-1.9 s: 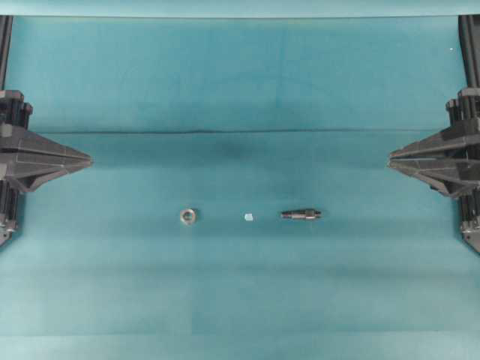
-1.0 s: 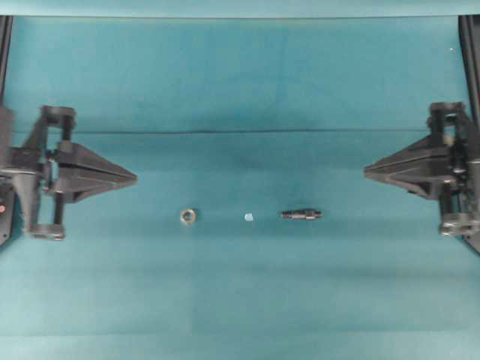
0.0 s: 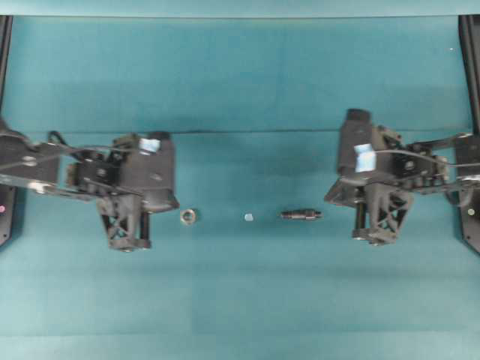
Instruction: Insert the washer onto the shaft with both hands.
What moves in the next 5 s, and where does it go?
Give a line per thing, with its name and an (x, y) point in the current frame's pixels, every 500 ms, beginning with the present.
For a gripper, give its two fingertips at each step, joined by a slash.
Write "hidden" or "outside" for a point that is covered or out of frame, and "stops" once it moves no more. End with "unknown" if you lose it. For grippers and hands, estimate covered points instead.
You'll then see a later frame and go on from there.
robot's left gripper: (183, 208)/(183, 209) (186, 211)/(186, 212) (185, 213)/(185, 215) (188, 213)/(188, 214) (192, 219)/(192, 220) (191, 199)/(190, 244) (193, 202)/(192, 246) (194, 202)/(192, 246) (195, 195)/(195, 238) (195, 199)/(194, 242) (195, 199)/(195, 242)
robot's right gripper: (329, 197)/(329, 197) (317, 202)/(317, 202) (313, 209)/(313, 209) (313, 212)/(313, 212) (308, 211)/(308, 207) (307, 234)/(308, 190) (313, 237)/(314, 194) (309, 239)/(310, 196) stops

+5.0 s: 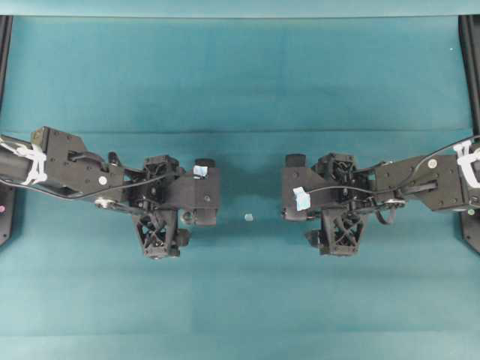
silver metal washer: (188, 217) (188, 217) (189, 218) (189, 218) (189, 218) (190, 218) (192, 217) (196, 210) (205, 203) (216, 204) (223, 205)
dark threaded metal shaft: (301, 214) (301, 214) (300, 210) (299, 209) (298, 209) (296, 211) (291, 211) (288, 206) (280, 205) (268, 209) (264, 212)
robot's left gripper: (195, 199)/(194, 242) (195, 204)/(194, 244) (194, 216)/(193, 233) (194, 216)/(193, 233) (194, 216)/(193, 233) (194, 216)/(194, 233) (196, 214)/(196, 232) (196, 200)/(196, 219) (205, 194)/(205, 213) (215, 195)/(215, 214) (224, 197)/(225, 215)
robot's right gripper: (310, 236)/(309, 194) (310, 230)/(310, 199) (313, 214)/(313, 210) (315, 213)/(315, 209) (312, 213)/(312, 209) (308, 214)/(308, 209) (303, 216)/(303, 211) (299, 208)/(300, 203) (294, 208)/(294, 203) (279, 214)/(279, 209) (274, 216)/(274, 211)

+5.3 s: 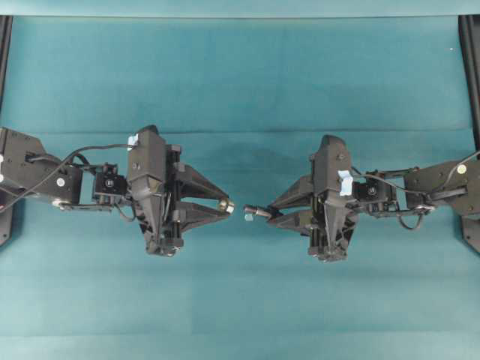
silver metal washer: (227, 205) (233, 203) (237, 205) (241, 206) (242, 210) (250, 211) (258, 213) stops
robot's left gripper: (227, 197)/(227, 216) (232, 195)/(233, 213) (235, 195)/(236, 213) (243, 196)/(244, 214) (242, 202)/(242, 220) (251, 204)/(252, 222) (256, 206)/(257, 225) (265, 209)/(266, 227) (264, 209)/(265, 227) (258, 198)/(261, 243) (251, 198)/(253, 242)

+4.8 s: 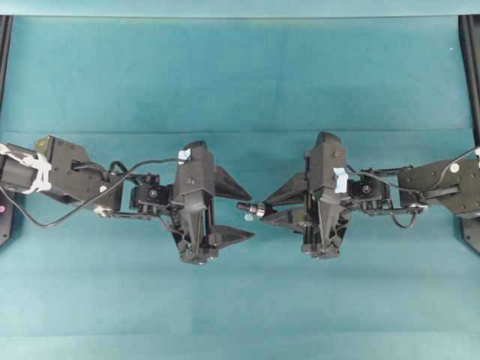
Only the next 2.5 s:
robot's left gripper: (252, 197)/(255, 241) (249, 198)/(252, 242) (227, 194)/(227, 239) (212, 192)/(211, 238) (209, 187)/(209, 232) (207, 187)/(207, 233)

